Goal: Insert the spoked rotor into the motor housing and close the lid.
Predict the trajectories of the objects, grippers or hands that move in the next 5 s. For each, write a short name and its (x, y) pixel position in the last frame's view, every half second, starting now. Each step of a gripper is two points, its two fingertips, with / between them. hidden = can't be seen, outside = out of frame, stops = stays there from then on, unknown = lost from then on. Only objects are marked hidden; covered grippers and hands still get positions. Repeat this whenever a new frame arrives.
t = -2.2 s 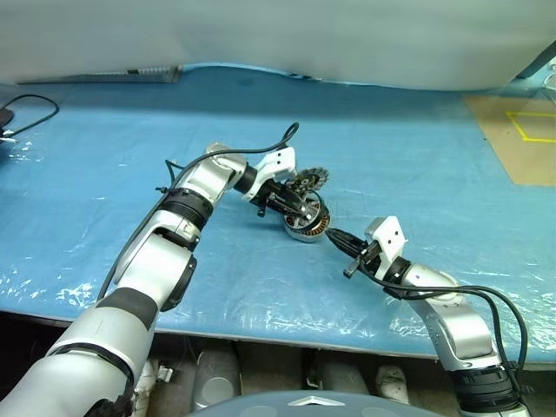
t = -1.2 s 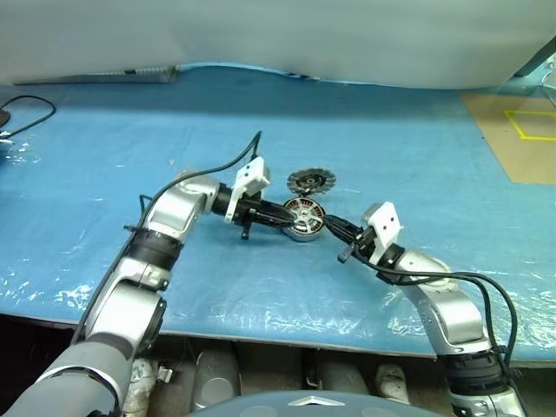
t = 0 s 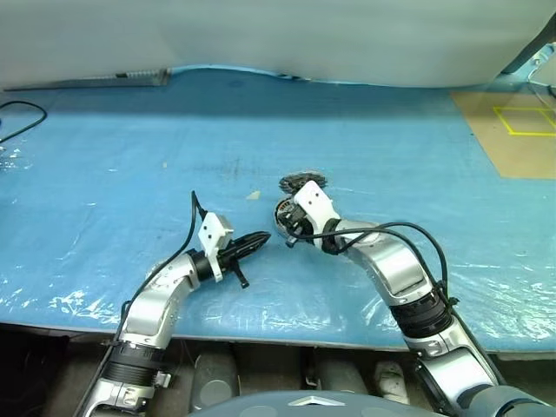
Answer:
gray motor lid: (302, 182) (307, 182) (305, 181) (303, 180) (300, 185) (296, 205) stops
left gripper: (270, 235)/(269, 233) (272, 234)/(271, 231) (275, 238)/(274, 235) (274, 237)/(273, 235) (269, 237)/(268, 234) (267, 232)/(266, 229) (267, 230)/(267, 227) (268, 230)/(268, 227) (268, 230)/(268, 228) (268, 229)/(267, 226) (264, 226)/(263, 223)
right gripper: (286, 216)/(290, 213) (291, 211)/(295, 208) (337, 195)/(341, 192) (333, 163)/(336, 159) (306, 168)/(309, 165) (297, 197)/(299, 195) (289, 206)/(301, 196) (281, 210)/(305, 189) (277, 217)/(299, 195) stops

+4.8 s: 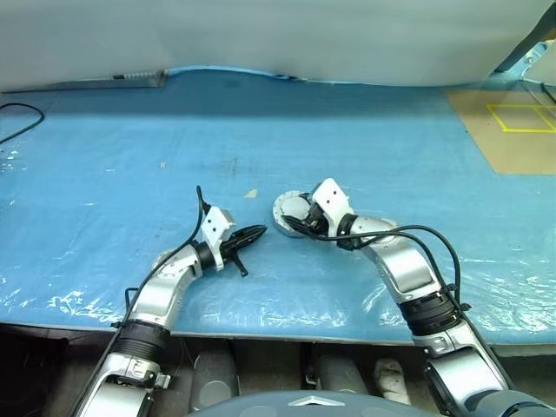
round motor housing: (295, 215) (293, 211) (293, 210) (296, 211) (300, 214) (303, 215) (300, 216) (297, 218) (292, 205) (281, 192) (271, 188)
gray motor lid: (295, 209) (293, 206) (293, 205) (296, 206) (300, 208) (303, 210) (300, 211) (297, 213) (292, 201) (281, 187) (271, 184)
left gripper: (267, 228)/(266, 226) (260, 222)/(259, 218) (273, 213)/(274, 208) (280, 210)/(282, 203) (283, 210)/(286, 203) (286, 211)/(289, 205) (282, 210)/(285, 205) (279, 211)/(283, 206) (264, 198)/(267, 191) (258, 200)/(259, 183) (263, 208)/(265, 181)
right gripper: (282, 216)/(300, 195) (280, 213)/(298, 192) (280, 212)/(299, 191) (281, 216)/(302, 193) (292, 213)/(317, 196) (299, 207)/(312, 206) (305, 207)/(308, 217) (310, 213)/(313, 225) (307, 203)/(309, 214) (296, 189)/(299, 201) (287, 185)/(290, 199)

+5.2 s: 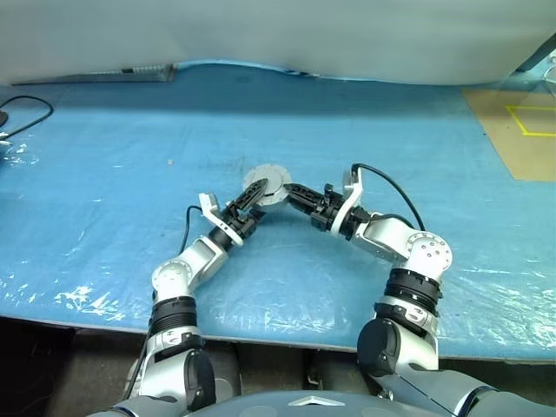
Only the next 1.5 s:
round motor housing: (268, 188) (261, 183) (252, 175) (243, 168)
gray motor lid: (268, 184) (261, 179) (252, 171) (243, 163)
left gripper: (264, 208)/(267, 179) (258, 193)/(262, 172) (251, 182)/(255, 162) (244, 171)/(248, 152)
right gripper: (284, 185)/(288, 199) (284, 195)/(294, 203) (283, 205)/(301, 207) (282, 216)/(308, 211)

